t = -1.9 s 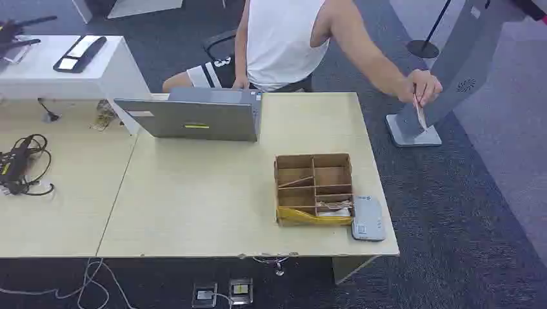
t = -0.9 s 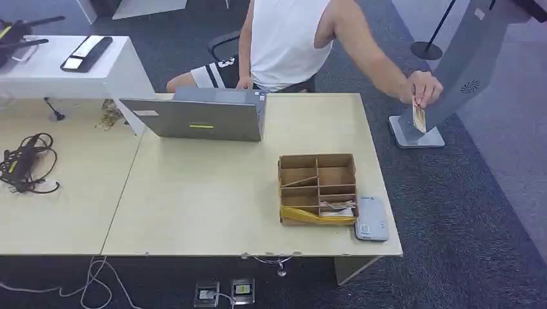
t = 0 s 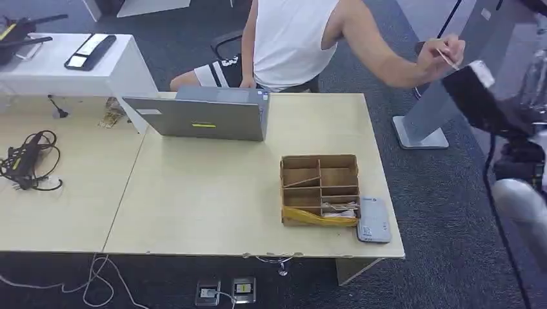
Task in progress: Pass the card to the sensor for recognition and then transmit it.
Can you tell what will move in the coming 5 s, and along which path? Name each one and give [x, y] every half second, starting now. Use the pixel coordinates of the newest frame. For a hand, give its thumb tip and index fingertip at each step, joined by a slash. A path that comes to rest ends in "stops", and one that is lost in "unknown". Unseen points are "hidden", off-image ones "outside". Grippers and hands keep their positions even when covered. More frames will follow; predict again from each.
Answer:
light tan printed card: [448, 60] [401, 93] [354, 127] [357, 133] [360, 138] [369, 163] [378, 188] [385, 198] [404, 181] [400, 178] [395, 198]
robot hand: [504, 101]/[537, 53] [428, 115]/[448, 72] [352, 129]/[359, 91] [359, 132]/[359, 111] [367, 135]/[360, 131] [370, 161]/[363, 155] [374, 188]/[365, 179] [380, 197]/[371, 189] [408, 184]/[399, 176] [403, 180]/[394, 172] [399, 201]/[391, 193]
human hand on the left: [255, 88]/[250, 95] [253, 88]/[248, 95] [252, 88]/[247, 95] [253, 87]/[246, 93] [253, 86]/[245, 92] [249, 81]/[241, 89] [244, 75]/[237, 86] [244, 77]/[237, 86] [238, 75]/[230, 85] stops
human hand on the right: [438, 60]/[448, 52] [392, 93]/[393, 90] [345, 126]/[338, 127] [316, 118]/[316, 123] [287, 109]/[294, 119] [291, 122]/[298, 129] [296, 134]/[302, 139] [301, 135]/[307, 140] stops

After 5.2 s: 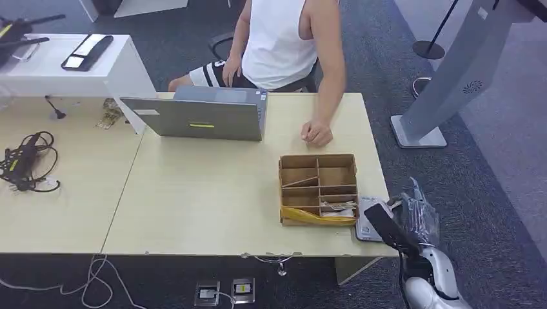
light tan printed card: [393, 206] [393, 213] [393, 216] [411, 190] [420, 136] [397, 119] [377, 115] [352, 125] [317, 143] [308, 147] [307, 148]
robot hand: [397, 209]/[390, 201] [397, 216]/[389, 208] [397, 218]/[388, 210] [416, 193]/[407, 185] [424, 140]/[416, 133] [400, 122]/[394, 114] [377, 124]/[379, 110] [349, 139]/[363, 106] [313, 158]/[340, 101] [298, 203]/[316, 141] [310, 223]/[318, 166]
human hand on the right: [303, 136]/[308, 141] [303, 137]/[308, 141] [305, 150]/[319, 154] [306, 152]/[321, 158] [308, 151]/[321, 156] [341, 134]/[352, 136] [366, 119]/[376, 116] [348, 127]/[356, 127] [323, 141]/[329, 147] [319, 143]/[325, 150] [319, 145]/[325, 151]

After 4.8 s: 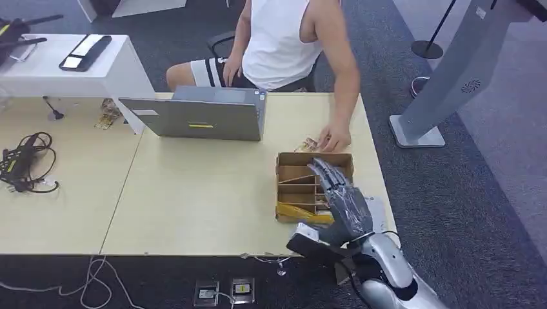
brown printed card: [334, 204] [334, 204] [334, 204] [334, 204] [334, 204] [335, 202] [339, 192] [343, 182] [342, 156] [338, 129] [325, 125]
robot hand: [302, 224]/[309, 165] [322, 222]/[331, 168] [332, 220]/[344, 170] [334, 219]/[351, 171] [334, 217]/[349, 176] [335, 212]/[344, 182] [341, 198]/[344, 178] [347, 185]/[345, 174] [347, 157]/[345, 146] [346, 131]/[345, 115] [343, 126]/[351, 94]
human hand on the right: [319, 145]/[325, 151] [319, 145]/[325, 151] [319, 145]/[325, 151] [319, 145]/[324, 151] [319, 145]/[324, 151] [319, 145]/[324, 151] [318, 145]/[323, 152] [318, 145]/[322, 153] [324, 139]/[331, 144] [330, 131]/[339, 134] [326, 129]/[332, 136]

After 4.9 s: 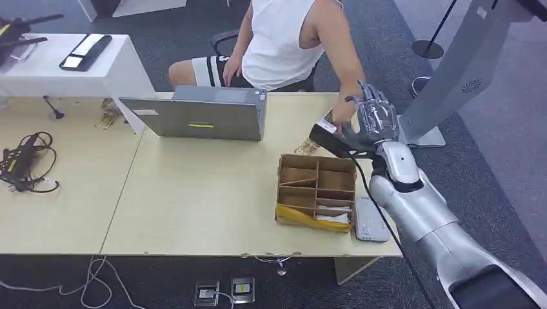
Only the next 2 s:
brown printed card: [329, 119] [310, 146] [309, 143] [332, 132] [338, 193]
robot hand: [344, 125]/[347, 98] [341, 129]/[366, 79] [485, 154]/[542, 99] outside outside
human hand on the right: [329, 123]/[335, 129] [314, 151]/[321, 162] [313, 147]/[320, 155] [340, 129]/[341, 143] [339, 186]/[334, 194]

